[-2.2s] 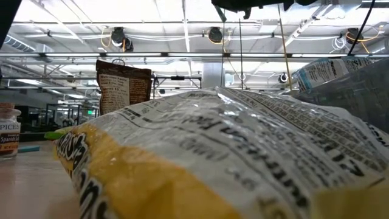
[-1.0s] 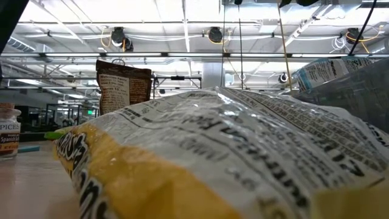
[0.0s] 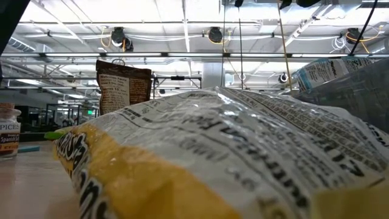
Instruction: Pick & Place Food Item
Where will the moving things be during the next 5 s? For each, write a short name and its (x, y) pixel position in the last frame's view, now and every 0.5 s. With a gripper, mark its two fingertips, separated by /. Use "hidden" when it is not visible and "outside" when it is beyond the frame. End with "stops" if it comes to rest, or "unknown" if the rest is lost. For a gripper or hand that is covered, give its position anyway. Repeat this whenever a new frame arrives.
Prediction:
small gray-handled utensil: hidden hidden hidden hidden hidden hidden hidden (204, 1) (202, 4) (199, 7) (197, 9)
robot's left gripper: outside outside outside outside (203, 1)/outside (204, 0)/outside (202, 4)/outside (197, 9)/(203, 3) (193, 8)/(200, 8) (192, 11)/(198, 14) (194, 9)/(199, 11)
robot's right gripper: outside outside outside outside outside outside outside outside (224, 1)/(224, 2) (223, 5)/(223, 5) (223, 6)/(223, 6)

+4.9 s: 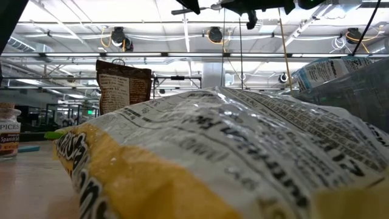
small gray-handled utensil: (198, 9) (197, 8) (195, 5) (195, 5) (195, 5) (190, 9) (159, 28) hidden hidden hidden hidden
robot's left gripper: (193, 10)/(199, 13) (196, 10)/(199, 11) (195, 10)/(198, 11) (196, 11)/(197, 11) (198, 10)/(199, 10) (194, 12)/(195, 12) (165, 41)/(166, 41) (162, 81)/(164, 81) (149, 104)/(150, 104) (150, 107)/(152, 106) (146, 115)/(148, 115)
robot's right gripper: (223, 6)/(223, 6) (223, 5)/(223, 5) (221, 1)/(221, 1) (221, 1)/(221, 1) outside/(222, 2) outside outside outside/(252, 6) (251, 15)/(252, 23) (251, 18)/(253, 25) (251, 18)/(253, 25)

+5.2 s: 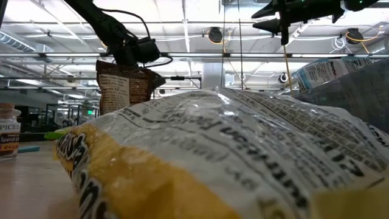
robot's left gripper: (150, 113)/(152, 113) (151, 122)/(152, 122) (150, 134)/(152, 134) (150, 136)/(152, 136) (150, 137)/(153, 136) (150, 136)/(156, 135) (151, 114)/(161, 109) (143, 14)/(147, 1) (125, 7)/outside (138, 21)/(142, 7) (145, 36)/(150, 24)
robot's right gripper: (251, 18)/(252, 26) (251, 18)/(252, 26) (251, 18)/(252, 26) (251, 19)/(252, 27) (251, 19)/(252, 27) (251, 19)/(252, 27) (251, 19)/(252, 27) (248, 25)/(249, 33) (224, 13)/(225, 21) (212, 5)/(212, 15) outside/(213, 8)

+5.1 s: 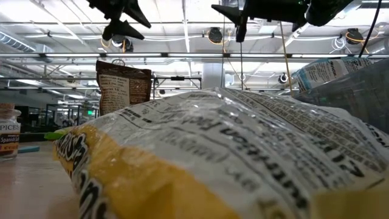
robot's left gripper: (146, 39)/(152, 28) (151, 53)/(158, 43) (157, 52)/(163, 42) (159, 48)/(166, 38) (159, 49)/(166, 38) (159, 49)/(166, 38) (159, 49)/(166, 38) (168, 34)/(174, 21) (168, 29)/(171, 15) (128, 39)/(129, 20) (98, 26)/(99, 6)
robot's right gripper: outside/(212, 4) outside outside outside outside outside/(210, 9) (213, 17)/(213, 27) (224, 41)/(225, 48) (223, 35)/(225, 42) (220, 36)/(222, 44) (218, 44)/(220, 52)

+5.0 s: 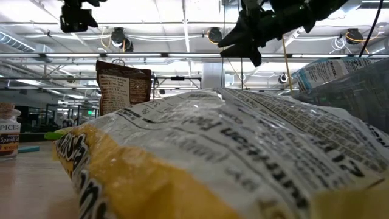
brown snack pouch: (124, 102) (124, 102) (124, 102) (124, 102) (124, 102) (124, 102) (133, 82) (132, 38) (141, 32) (139, 64) (143, 85)
robot's left gripper: (98, 26)/(99, 6) (111, 14)/outside (119, 51)/(130, 31) (124, 64)/(132, 46) (118, 77)/(125, 60) (111, 86)/(118, 72) (110, 60)/(111, 60) outside (125, 13)/(125, 13) (131, 45)/(131, 45) (135, 68)/(135, 68)
robot's right gripper: (218, 44)/(220, 52) (222, 44)/(222, 54) (224, 24)/(222, 36) (226, 20)/(223, 33) (226, 21)/(224, 34) (226, 24)/(224, 36) (226, 24)/(224, 36) (226, 27)/(223, 38) (225, 28)/(223, 39) (226, 28)/(223, 40) (227, 32)/(225, 44)

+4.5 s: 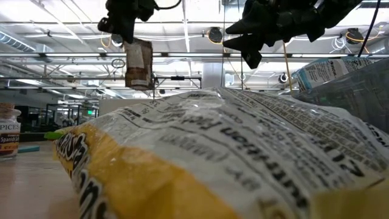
brown snack pouch: (139, 64) (143, 85) (146, 90) (149, 95) (153, 99) (164, 98) (168, 103) (171, 109) (172, 113) stops
robot's left gripper: (131, 45)/(131, 45) (135, 68)/(135, 68) (139, 76)/(139, 76) (143, 79)/(143, 79) (146, 82)/(146, 82) (157, 84)/(157, 84) (161, 85)/(161, 85) (164, 95)/(164, 95) (165, 99)/(165, 99) stops
robot's right gripper: (226, 28)/(223, 40) (227, 32)/(225, 44) (223, 47)/(224, 56) (222, 50)/(224, 59) (222, 51)/(224, 60) stops

